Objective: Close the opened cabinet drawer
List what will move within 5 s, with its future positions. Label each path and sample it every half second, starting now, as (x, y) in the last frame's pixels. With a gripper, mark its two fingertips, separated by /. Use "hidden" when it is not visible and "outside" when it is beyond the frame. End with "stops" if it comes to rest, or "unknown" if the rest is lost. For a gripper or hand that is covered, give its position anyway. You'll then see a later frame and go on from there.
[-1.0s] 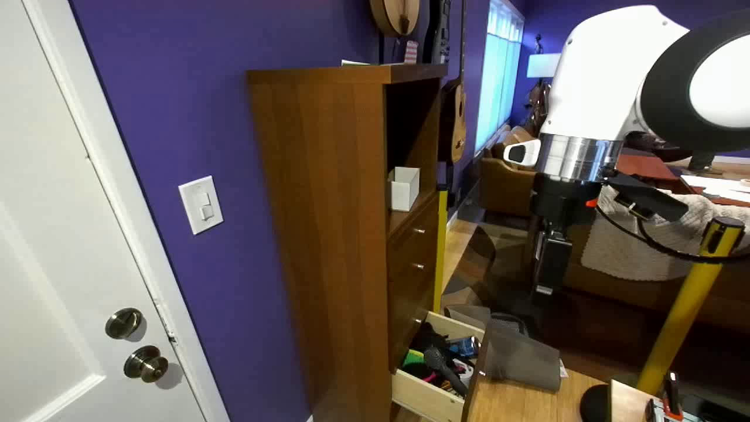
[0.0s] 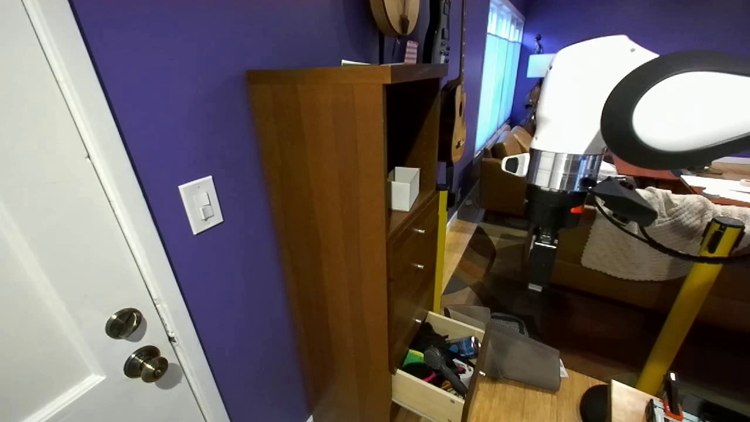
gripper: (536, 273)/(533, 300) (518, 287)/(511, 310) (511, 299)/(506, 320) (524, 317)/(519, 338) (529, 320)/(523, 340) (523, 324)/(518, 345) (516, 343)/(511, 364) (506, 356)/(504, 365) (498, 372)/(497, 372) (483, 370)/(483, 371) (482, 370)/(482, 371)

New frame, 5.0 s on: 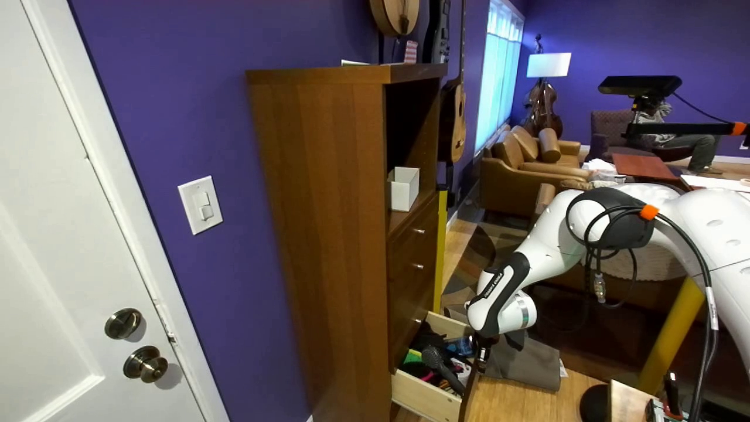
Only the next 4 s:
wooden cabinet drawer: (436, 365) (429, 363) (417, 360) (409, 357) (405, 354) stops
gripper: (482, 370)/(482, 371) (473, 374)/(473, 374) (441, 376)/(441, 376) (428, 377)/(428, 377) (416, 368)/(416, 368) (417, 363)/(417, 363) (440, 373)/(438, 380) (456, 373)/(450, 392) (467, 370)/(457, 396)

